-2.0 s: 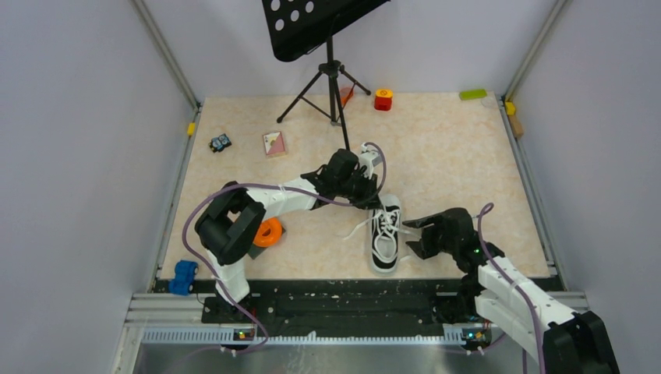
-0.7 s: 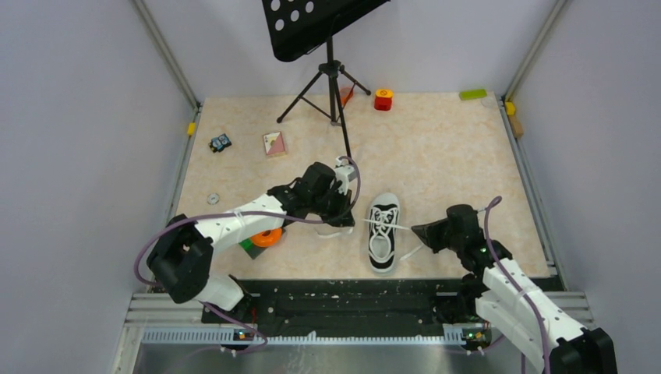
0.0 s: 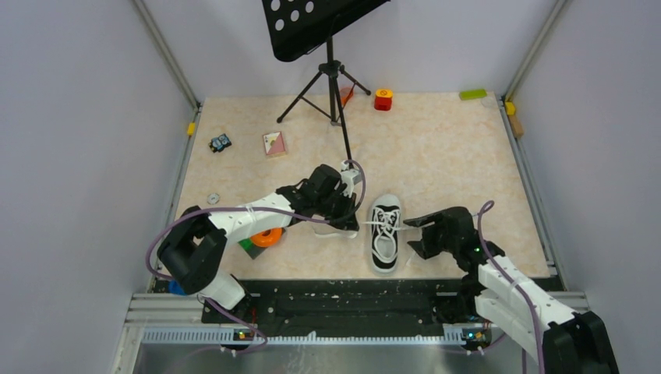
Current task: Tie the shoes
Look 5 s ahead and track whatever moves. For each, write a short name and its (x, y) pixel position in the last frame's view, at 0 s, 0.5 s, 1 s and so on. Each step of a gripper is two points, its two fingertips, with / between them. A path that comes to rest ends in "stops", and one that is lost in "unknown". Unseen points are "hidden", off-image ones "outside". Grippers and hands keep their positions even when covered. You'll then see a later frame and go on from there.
robot's left gripper: (358, 228)/(358, 228) (356, 228)/(356, 228) (353, 227)/(353, 227) (352, 228)/(352, 228) (353, 233)/(353, 233) (358, 227)/(358, 227) (357, 229)/(357, 229) (356, 225)/(362, 227) (306, 187)/(315, 184) (290, 196)/(299, 190) (289, 197)/(298, 191)
robot's right gripper: (405, 222)/(408, 240) (411, 224)/(411, 224) (420, 227)/(420, 227) (425, 223)/(425, 223) (426, 231)/(426, 231) (425, 230)/(425, 231) (423, 220)/(433, 233) (388, 190)/(404, 190) (362, 220)/(371, 205) (364, 235)/(367, 217) (365, 234)/(366, 222)

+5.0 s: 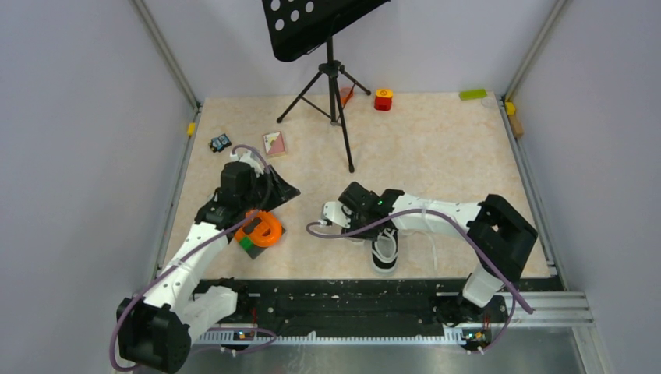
robot's left gripper: (289, 197)/(298, 191) (294, 199)/(303, 194) (330, 210)/(338, 209) (351, 212)/(360, 213) (366, 216)/(372, 217) (372, 219)/(377, 221) (376, 220)/(376, 220) (378, 220)/(378, 220) stops
robot's right gripper: (365, 234)/(366, 222) (365, 227)/(365, 227) (366, 218)/(366, 218) (376, 215)/(376, 215) (380, 212)/(380, 212) (380, 212)/(380, 212) (379, 213)/(384, 210) (381, 213)/(389, 209) (380, 208)/(395, 205) (386, 212)/(397, 211) (384, 212)/(390, 211)

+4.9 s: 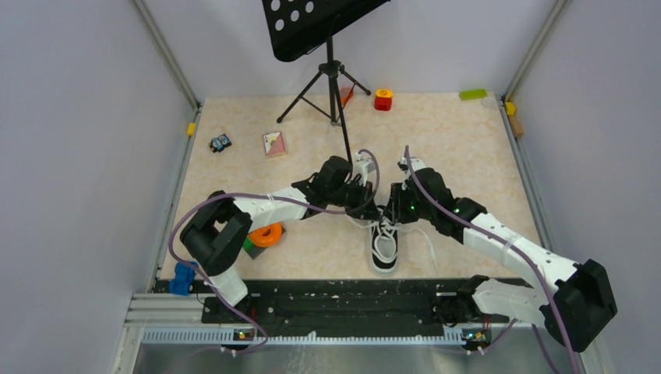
robot's left gripper: (382, 219)/(382, 219) (382, 218)/(382, 218) (386, 214)/(386, 214) (386, 216)/(388, 217) (373, 223)/(382, 228) (371, 215)/(381, 223) (359, 218)/(365, 222) (373, 195)/(375, 196) (383, 212)/(385, 212) stops

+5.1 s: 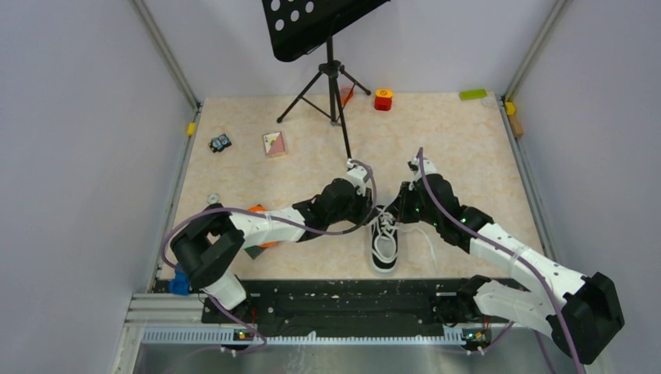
robot's left gripper: (374, 210)/(378, 212) (356, 210)/(368, 215) (363, 210)/(381, 225) (373, 210)/(392, 227) (381, 213)/(397, 227) (373, 211)/(394, 221) (374, 213)/(395, 223) (379, 215)/(392, 223) (383, 218)/(390, 222) (385, 218)/(390, 221) (389, 220)/(389, 220)

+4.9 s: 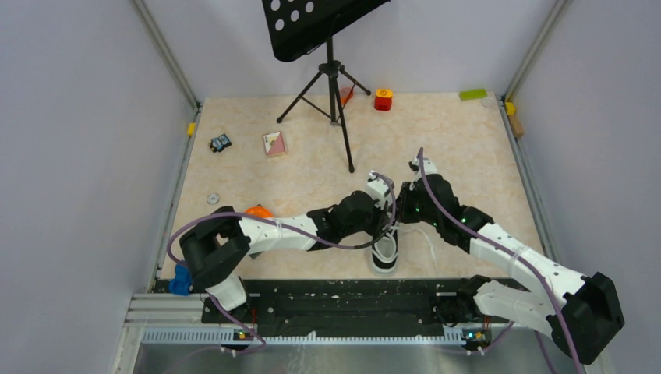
robot's right gripper: (390, 207)/(390, 207) (391, 208)/(391, 208) (391, 208)/(391, 208) (391, 208)/(391, 208) (391, 208)/(391, 208) (391, 208)/(391, 208) (389, 207)/(402, 207) (392, 201)/(403, 200) (385, 206)/(389, 205) stops

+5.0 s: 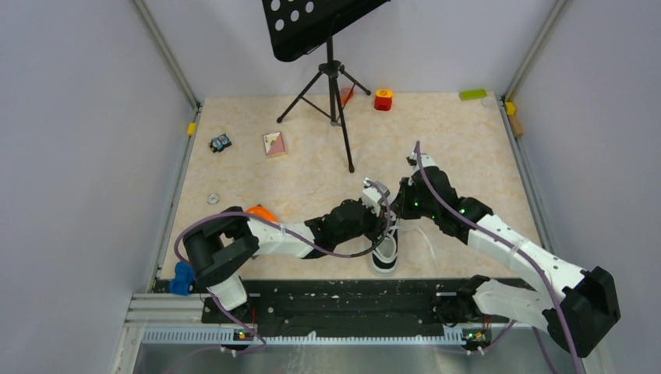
robot's right gripper: (392, 205)/(392, 205) (389, 204)/(397, 204) (390, 207)/(390, 207) (397, 206)/(397, 206) (400, 205)/(412, 205) (421, 221)/(443, 229) (423, 240)/(442, 249) (425, 244)/(425, 244) (412, 200)/(412, 200) (388, 194)/(388, 194) (385, 211)/(385, 211)

